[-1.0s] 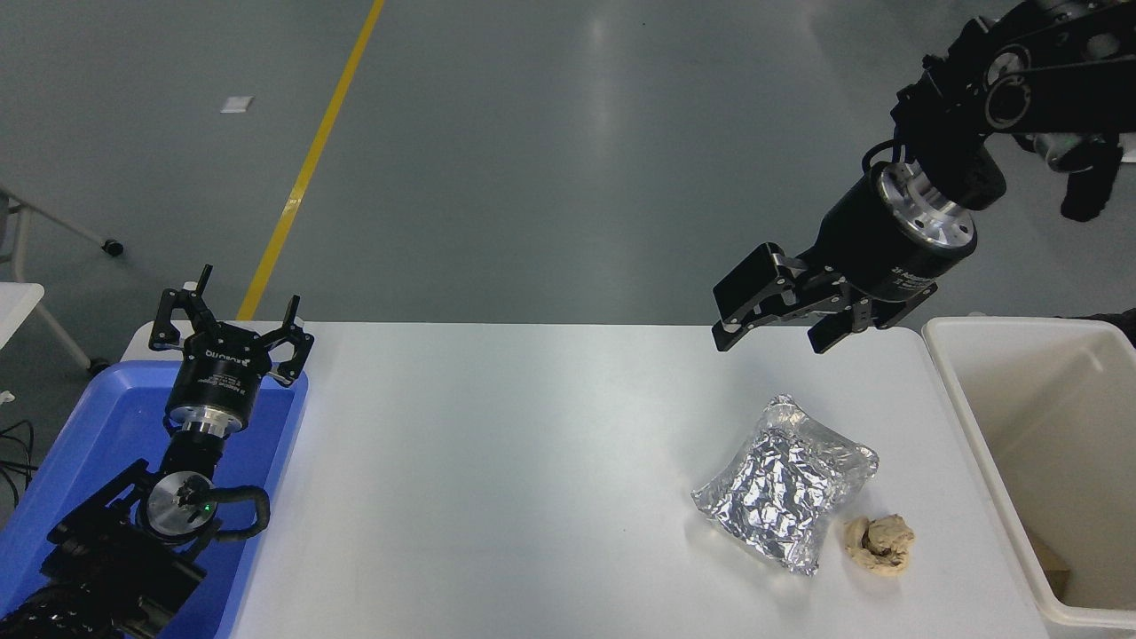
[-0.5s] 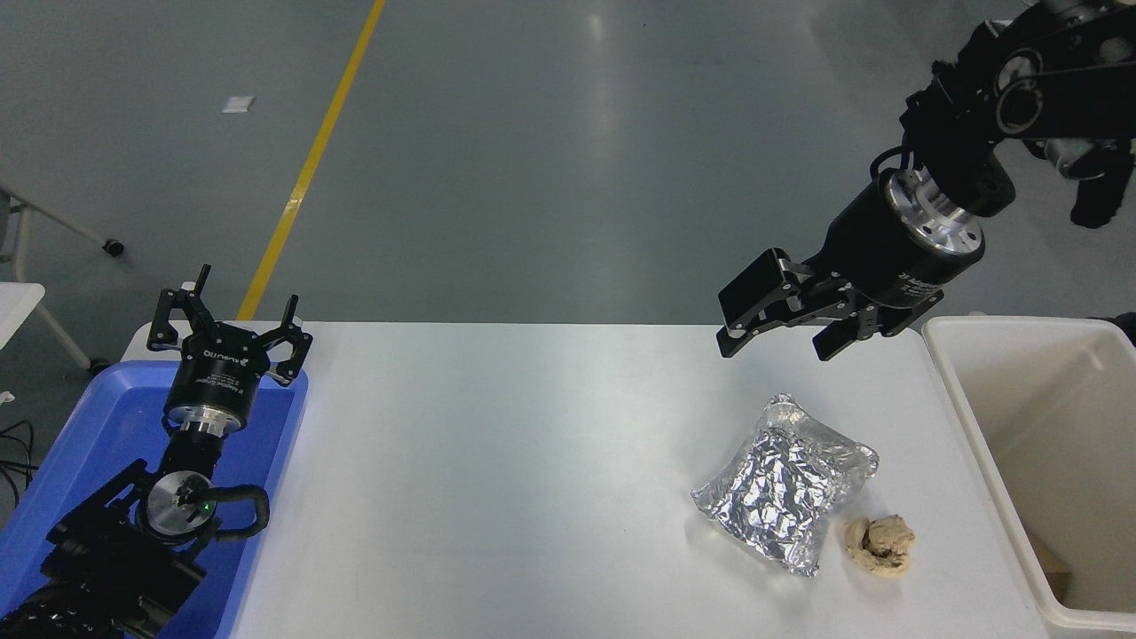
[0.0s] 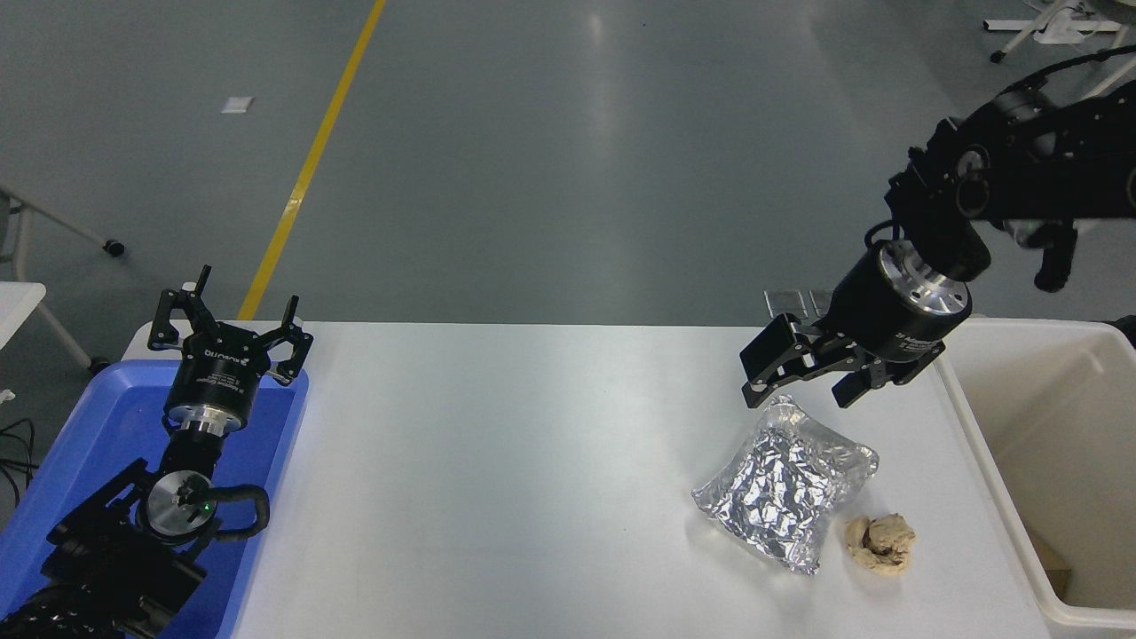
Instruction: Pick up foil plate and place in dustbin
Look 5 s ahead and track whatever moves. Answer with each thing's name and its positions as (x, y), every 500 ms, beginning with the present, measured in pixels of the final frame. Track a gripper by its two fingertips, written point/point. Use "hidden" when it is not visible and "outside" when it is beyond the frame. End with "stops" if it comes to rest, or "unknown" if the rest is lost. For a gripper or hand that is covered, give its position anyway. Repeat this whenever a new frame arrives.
crumpled foil plate: (785, 485) (785, 485) (785, 485) (783, 483) (776, 477) (796, 456) (873, 371) (936, 314) (1041, 323) (1107, 384) (1098, 453)
robot's right gripper: (756, 397)/(840, 397) (811, 426)/(885, 431) (821, 479)/(892, 489) (817, 506)/(856, 513) (818, 510)/(818, 510) (838, 473)/(838, 473) (929, 364)/(929, 364) (985, 294)/(985, 294) (1103, 300)/(1103, 300) outside outside

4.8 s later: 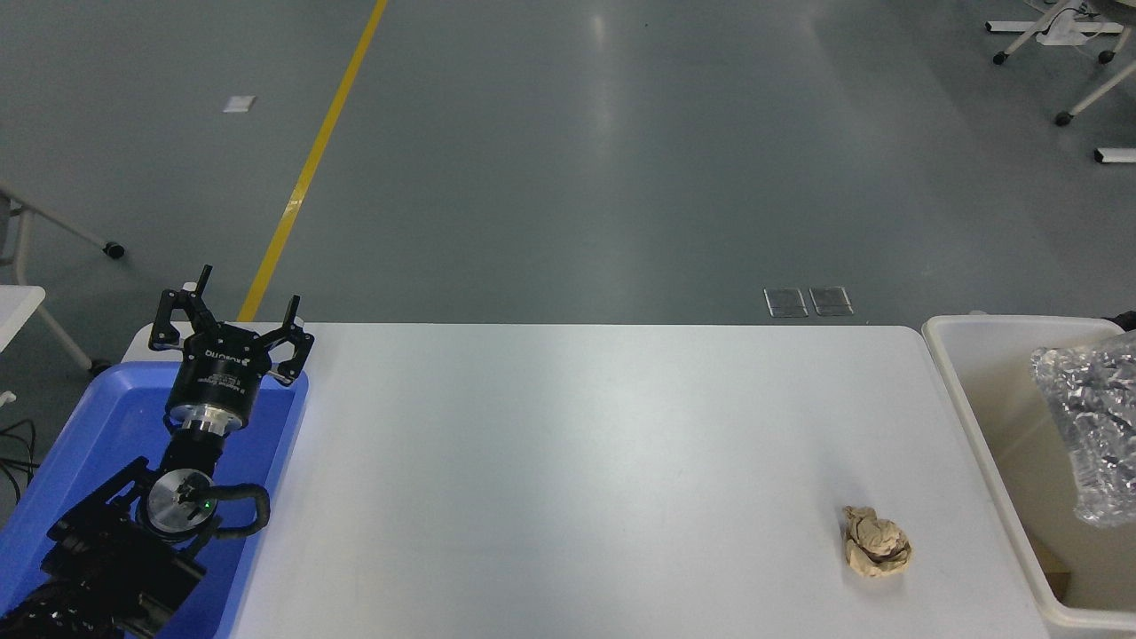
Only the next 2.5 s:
crumpled foil plate: (1116, 428) (1073, 488) hidden hidden hidden hidden
robot's right gripper: outside (1108, 448)/outside (1101, 417)/outside (971, 393)/(1058, 401) (790, 332)/(871, 357) (752, 325)/(838, 351)

